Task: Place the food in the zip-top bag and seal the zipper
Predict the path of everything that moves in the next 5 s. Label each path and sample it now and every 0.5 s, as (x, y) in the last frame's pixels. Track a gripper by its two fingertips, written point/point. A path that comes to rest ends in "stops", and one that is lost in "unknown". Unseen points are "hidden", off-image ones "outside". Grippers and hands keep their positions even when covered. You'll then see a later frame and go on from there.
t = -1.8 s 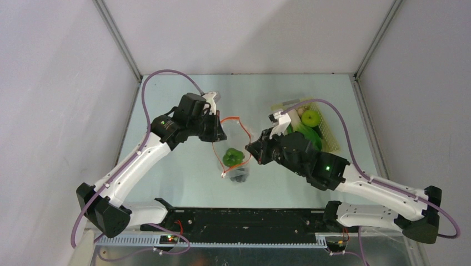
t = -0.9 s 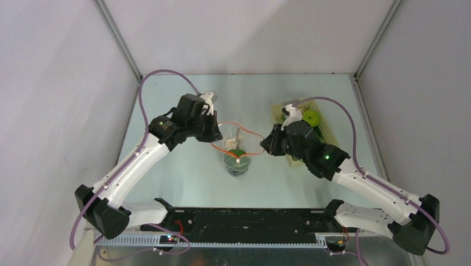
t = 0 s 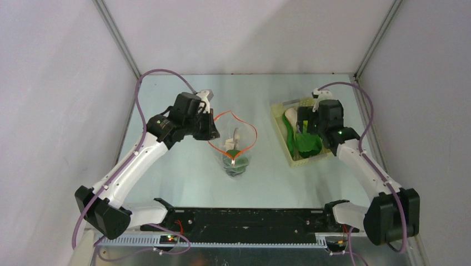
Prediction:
clear zip-top bag with orange zipper: (233, 142) (233, 142) (233, 142) (233, 142) (233, 142) (233, 142) (233, 141) (231, 140) (223, 132) (229, 134) (243, 145)
bok choy: (304, 136) (304, 136) (304, 136) (304, 135) (306, 131) (308, 124) (300, 118) (282, 120) (269, 133) (264, 151) (266, 162)
green bell pepper: (234, 159) (234, 159) (234, 159) (234, 159) (234, 159) (234, 159) (234, 159) (231, 157) (221, 146) (227, 147) (242, 156)
dark grape bunch: (235, 168) (235, 168) (235, 168) (235, 168) (235, 168) (235, 168) (235, 168) (229, 167) (213, 154) (216, 152) (232, 159)
cream mushroom cluster: (232, 141) (232, 141) (232, 141) (232, 141) (232, 141) (232, 141) (232, 141) (228, 139) (217, 128) (225, 128) hidden
left gripper: (219, 135)/(219, 137) (219, 135)/(219, 137) (219, 135)/(219, 137) (219, 135)/(219, 137) (219, 135)/(219, 137) (219, 135)/(219, 137) (220, 135)/(220, 137) (218, 132)/(218, 134) (212, 122)/(212, 125) (222, 123)/(221, 125) (242, 135)/(240, 137)
right gripper: (298, 130)/(310, 133) (297, 132)/(309, 134) (297, 135)/(308, 136) (300, 136)/(309, 135) (304, 134)/(311, 134) (307, 133)/(314, 132) (306, 131)/(312, 128) (291, 133)/(295, 125) (274, 141)/(277, 132) (267, 153)/(272, 147) (267, 159)/(272, 154)

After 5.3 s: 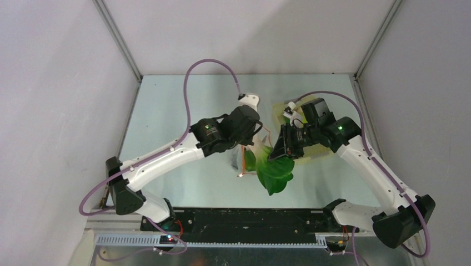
clear zip-top bag with orange zipper: (250, 151) (259, 150) (272, 141) (278, 133) (272, 132) (250, 139) (244, 144) (239, 146) (232, 145) (227, 144) (227, 144)
bok choy: (269, 165) (269, 153) (274, 144) (279, 137) (273, 134) (253, 136) (244, 142) (238, 144) (234, 144) stops
green bell pepper: (249, 160) (254, 162) hidden hidden hidden (247, 155) (238, 163) (231, 165) (225, 161) (220, 158) (221, 157)
dark grape bunch: (238, 161) (241, 165) hidden hidden hidden (236, 154) (228, 164) (221, 166) (215, 162) (210, 159) (210, 157)
cream mushroom cluster: hidden hidden hidden hidden hidden hidden (224, 150) (221, 149) (214, 146) (210, 144) (211, 143)
left gripper: (252, 143)/(250, 145) (261, 149)/(259, 151) (266, 151)/(263, 153) (270, 155)/(268, 157) (265, 147)/(263, 150) (246, 134)/(245, 136) (237, 133)/(236, 136) (230, 133)/(229, 135) (223, 133)/(222, 135) (218, 133)/(217, 135) (220, 131)/(219, 133)
right gripper: (269, 159)/(273, 154) (269, 150)/(273, 147) (276, 143)/(279, 140) (281, 141)/(284, 137) (277, 143)/(280, 138) (256, 147)/(262, 145) (242, 148)/(255, 154) (249, 141)/(264, 150) (276, 128)/(289, 135) (294, 117)/(307, 123) (288, 117)/(300, 125)

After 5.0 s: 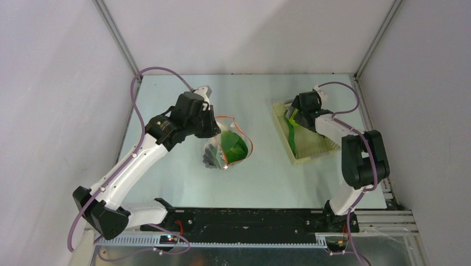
green apple: (297, 118) (297, 118) (297, 117) (303, 110) (260, 125) (241, 131) (236, 131) (232, 142) (230, 140) (231, 137) (230, 135)
right gripper: (287, 117)/(300, 125) (286, 115)/(298, 125) (289, 113)/(300, 124) (296, 109)/(307, 118) (250, 129)/(264, 139) (231, 136)/(247, 144) (224, 132)/(240, 139) (224, 146)/(238, 150) (222, 145)/(237, 148) (222, 141)/(237, 144) (222, 139)/(237, 142)

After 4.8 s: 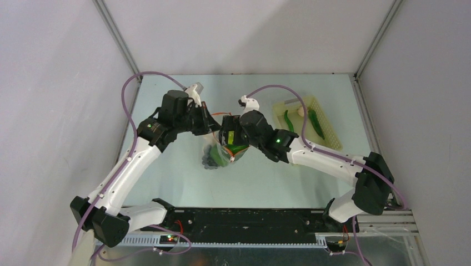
clear zip-top bag with orange zipper: (223, 143) (223, 139) (221, 138) (216, 141) (218, 144) (233, 144) (235, 147) (235, 147) (235, 147) (235, 144) (231, 144)
bok choy: (227, 143) (226, 140) (223, 138) (217, 137) (218, 139) (236, 143) (238, 146) (238, 146) (238, 146) (236, 146) (233, 145)
green apple: (231, 137) (228, 133) (227, 131) (230, 128) (232, 130) (238, 134) (238, 134) (237, 133) (236, 133) (227, 132) (219, 132)
green bell pepper: (219, 155) (218, 151) (217, 149) (219, 153) (223, 157) (233, 160) stops
dark grape bunch: (209, 159) (209, 155) (209, 154) (210, 163) (214, 169) (225, 168) (224, 172) (224, 172) (225, 172) (230, 171) (229, 169)
cream mushroom cluster: (208, 142) (208, 138) (206, 138) (199, 145) (200, 150) (216, 149) (217, 152) (217, 152) (217, 152) hidden hidden
left gripper: (221, 126)/(220, 129) (219, 123)/(218, 125) (218, 122)/(217, 124) (221, 124)/(220, 126) (222, 127)/(221, 129) (227, 130)/(227, 132) (227, 132)/(227, 134) (227, 132)/(227, 134) (226, 132)/(225, 134) (215, 129)/(214, 131) (210, 130)/(209, 132)
right gripper: (222, 141)/(238, 144) (220, 136)/(235, 140) (220, 133)/(234, 137) (222, 132)/(236, 136) (224, 134)/(238, 138) (231, 140)/(247, 140) (234, 137)/(254, 140) (255, 137)/(270, 140) (258, 138)/(263, 142) (253, 140)/(256, 142) (250, 138)/(252, 141)

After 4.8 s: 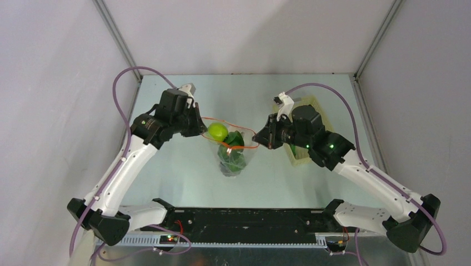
dark green cucumber: hidden (316, 123) (316, 123) (316, 123) (316, 123) (316, 123) (316, 123) (316, 124) (318, 127) (320, 129) (319, 133)
left gripper: (207, 129)/(206, 132) (216, 130)/(215, 133) (220, 131)/(219, 133) stops
right gripper: (252, 137)/(255, 140) (244, 139)/(246, 142) (256, 133)/(263, 136) (285, 121)/(297, 125) (292, 119)/(304, 122) (290, 122)/(300, 124) (287, 123)/(297, 125) (287, 124)/(296, 126) (292, 123)/(298, 125) (296, 122)/(300, 123) (294, 131)/(299, 132)

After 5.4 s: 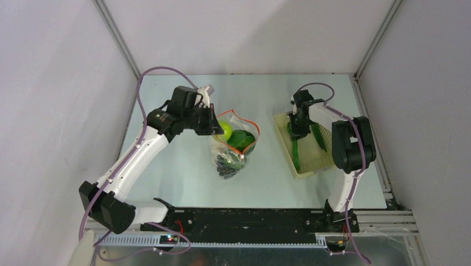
clear zip-top bag with orange zipper: (234, 143) (234, 143) (234, 143) (234, 143) (234, 143) (234, 143) (239, 142) (247, 140) stops
green apple: (222, 131) (222, 131) (222, 131) (222, 131) (222, 131) (222, 131) (232, 128) (251, 123) (257, 122) stops
pale yellow basket: (308, 143) (309, 151) (310, 163) (308, 158) (305, 152) stops
green bell pepper: (233, 159) (233, 159) (233, 159) (233, 159) (233, 159) (233, 159) (238, 157) (248, 155) hidden hidden hidden
dark grape bunch: (226, 169) (226, 169) (226, 169) (226, 169) (226, 169) (226, 169) (230, 168) (236, 165) stops
long green chili: (294, 147) (296, 154) (299, 167) (295, 161) (291, 154) stops
dark green cucumber: (319, 137) (320, 143) (323, 155) (321, 152) (318, 148) stops
left gripper: (224, 132)/(223, 134) (224, 132)/(223, 134) (224, 132)/(223, 134) (224, 132)/(223, 134) (224, 132)/(223, 134) (224, 132)/(223, 134) (225, 130)/(220, 133) (237, 132)/(224, 138) (265, 147)/(258, 155) (284, 154)/(281, 162) (291, 152)/(288, 160)
right gripper: (292, 139)/(297, 139) (293, 146)/(299, 146) (297, 157)/(302, 157) (294, 152)/(300, 152) (290, 146)/(296, 147) (288, 145)/(297, 146) (287, 146)/(297, 147) (288, 150)/(295, 151) stops

